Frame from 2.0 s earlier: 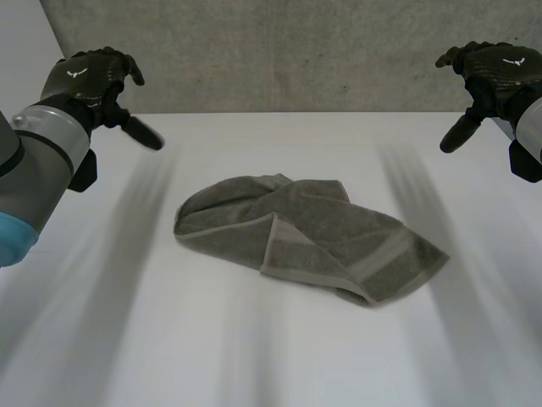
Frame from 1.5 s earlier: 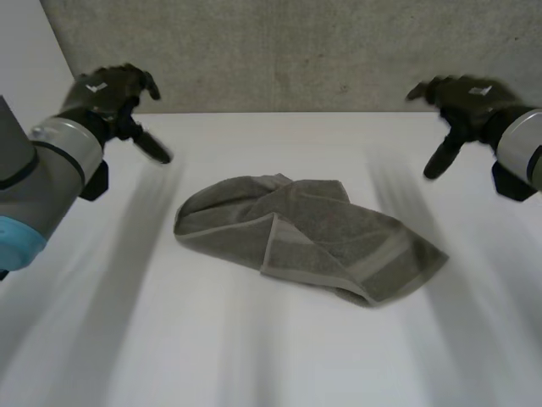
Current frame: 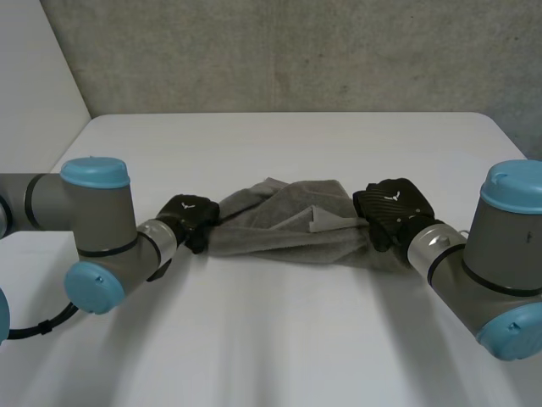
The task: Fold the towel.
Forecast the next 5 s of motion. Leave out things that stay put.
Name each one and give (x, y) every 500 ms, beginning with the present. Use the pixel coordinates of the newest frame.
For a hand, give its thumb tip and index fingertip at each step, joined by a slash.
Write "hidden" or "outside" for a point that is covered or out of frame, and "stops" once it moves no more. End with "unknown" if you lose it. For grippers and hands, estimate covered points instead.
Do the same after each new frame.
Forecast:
gray towel: (305, 226) (322, 204) (216, 55) (246, 203) (263, 226) (261, 233) (261, 233) (261, 232) (264, 229) stops
left robot hand: (205, 240)/(214, 225) (196, 197)/(207, 180) outside (212, 231)/(223, 212) (256, 258)/(273, 232) (245, 245)/(266, 212) (179, 256)/(191, 220) (173, 295)/(184, 256) (150, 298)/(163, 262) (149, 299)/(161, 263) (144, 298)/(156, 262)
right robot hand: (375, 237)/(361, 215) (392, 187)/(379, 169) outside (379, 166)/(366, 154) (457, 222)/(429, 169) (387, 232)/(360, 166) (380, 240)/(365, 218) (391, 228)/(376, 208) (417, 213)/(397, 187) (395, 220)/(381, 199) (406, 213)/(393, 199)

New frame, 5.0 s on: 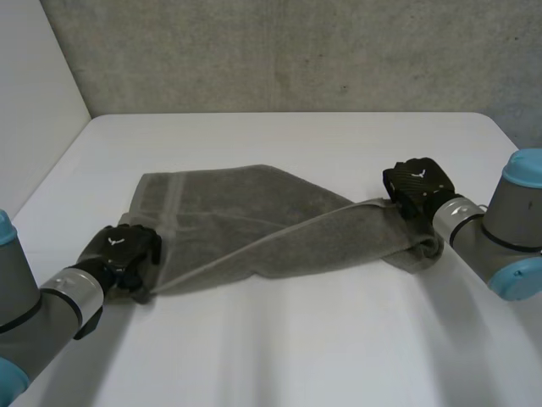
gray towel: (264, 228) (268, 225) (276, 222) (276, 166) (273, 97) (271, 72) (269, 185) (271, 190) (271, 191) (284, 196) (298, 201)
left robot hand: (144, 298)/(156, 262) (136, 287)/(144, 263) (120, 259)/(129, 239) outside outside outside (130, 194)/(136, 184) (128, 206)/(132, 195) (128, 209)/(132, 198) (120, 191)/(125, 180) (112, 173)/(117, 162)
right robot hand: (406, 213)/(393, 199) (422, 206)/(411, 194) (427, 198)/(416, 187) outside outside outside (408, 215)/(397, 209) (409, 237)/(395, 225) (416, 243)/(394, 222) (449, 204)/(431, 188) (483, 166)/(469, 154)

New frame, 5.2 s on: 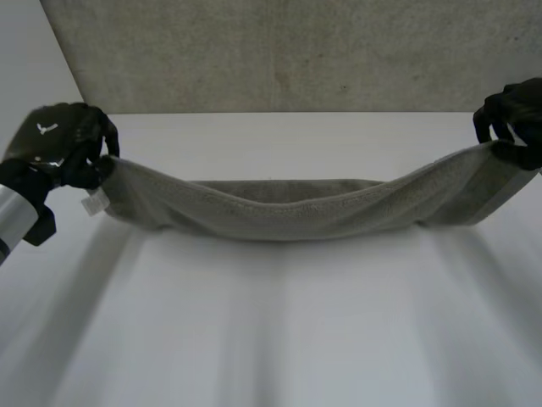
gray towel: (303, 203) (298, 208) (294, 213) (292, 216) (292, 216) (298, 221) (304, 225) (305, 227) (301, 227) (291, 225) (258, 221)
left robot hand: (108, 166)/(114, 154) (134, 178)/(140, 157) (153, 191)/(160, 159) (147, 212)/(158, 159) (152, 228)/(161, 171) (152, 231)/(161, 173) (152, 233)/(161, 175) (154, 236)/(163, 178) (156, 240)/(165, 182) (164, 232)/(174, 173) (182, 187)/(188, 123)
right robot hand: (496, 150)/(484, 141) (455, 163)/(444, 151) (423, 179)/(411, 161) (430, 212)/(406, 171) (453, 253)/(434, 226) (366, 239)/(348, 216) (278, 226)/(262, 206) (290, 232)/(272, 207) (369, 252)/(344, 215) (355, 244)/(342, 228) (235, 234)/(219, 209)

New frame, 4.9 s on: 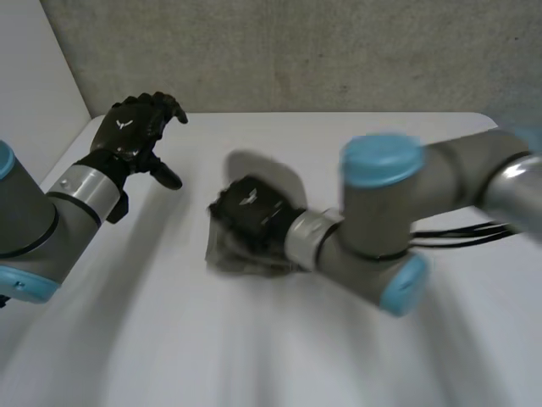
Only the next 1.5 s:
gray towel: (258, 219) (257, 230) (261, 232) (261, 232)
left robot hand: (178, 186)/(185, 121) (201, 203)/(208, 143) (229, 253)/(241, 197) (219, 236)/(235, 176)
right robot hand: (229, 238)/(215, 218) (260, 228)/(237, 185) (306, 249)/(275, 191) (332, 218)/(302, 152)

